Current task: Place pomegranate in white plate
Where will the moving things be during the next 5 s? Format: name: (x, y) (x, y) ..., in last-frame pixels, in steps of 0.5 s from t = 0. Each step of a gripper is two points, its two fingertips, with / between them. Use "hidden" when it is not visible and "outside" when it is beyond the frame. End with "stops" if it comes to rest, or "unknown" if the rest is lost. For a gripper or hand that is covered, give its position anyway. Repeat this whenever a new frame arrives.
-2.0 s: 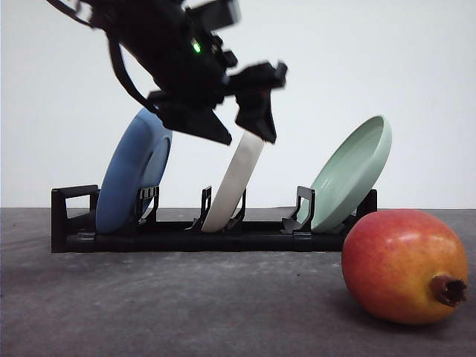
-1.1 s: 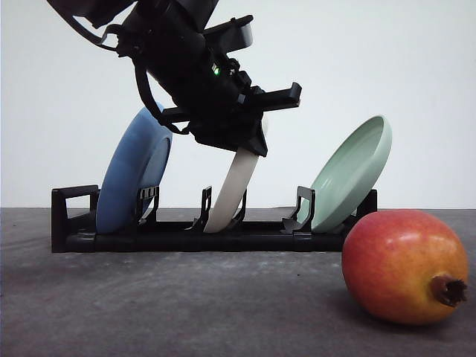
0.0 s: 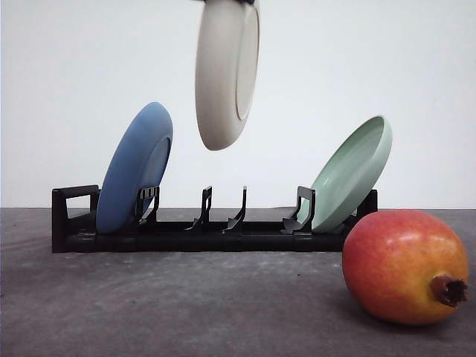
white plate: (228, 67) (186, 88) (180, 158) (175, 228) (166, 277) (159, 286) stops
red pomegranate: (405, 267) (405, 267) (405, 267) (405, 267) (405, 267) (405, 267) (405, 267) (405, 267) (405, 267) (403, 263) (402, 258)
left gripper: (223, 0)/(251, 2) (175, 9)/(211, 11) (166, 106)/(185, 126) (156, 203)/(159, 241) (159, 262)/(151, 317) (151, 221)/(157, 257) (77, 137)/(111, 129) (10, 105)/(51, 93) outside outside outside
right gripper: outside outside outside outside outside outside outside outside (440, 94)/(475, 119) (412, 143)/(467, 160) (382, 194)/(456, 203)

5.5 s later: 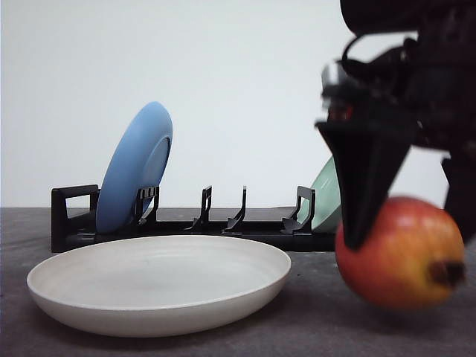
red pomegranate: (400, 253) (272, 217) (197, 230) (189, 243) (187, 246) stops
right gripper: (353, 246)/(446, 247) (230, 212)/(317, 215) (156, 228)/(240, 226) (147, 241)/(232, 237) (160, 203)/(244, 208) (219, 113)/(292, 138) (342, 110)/(398, 134) (450, 114)/(474, 124) (460, 117)/(472, 121) stops

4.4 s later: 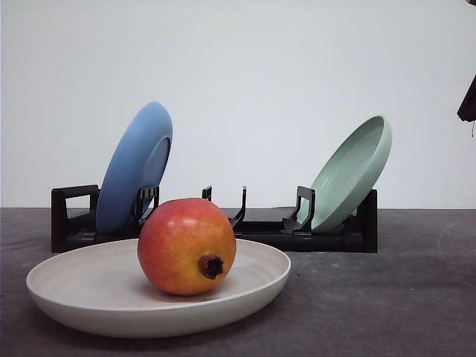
right gripper: (461, 117)/(471, 120) (461, 117)/(471, 120) (461, 117)/(471, 120) (461, 117)/(471, 120) (469, 105)/(475, 109) outside outside outside outside outside outside

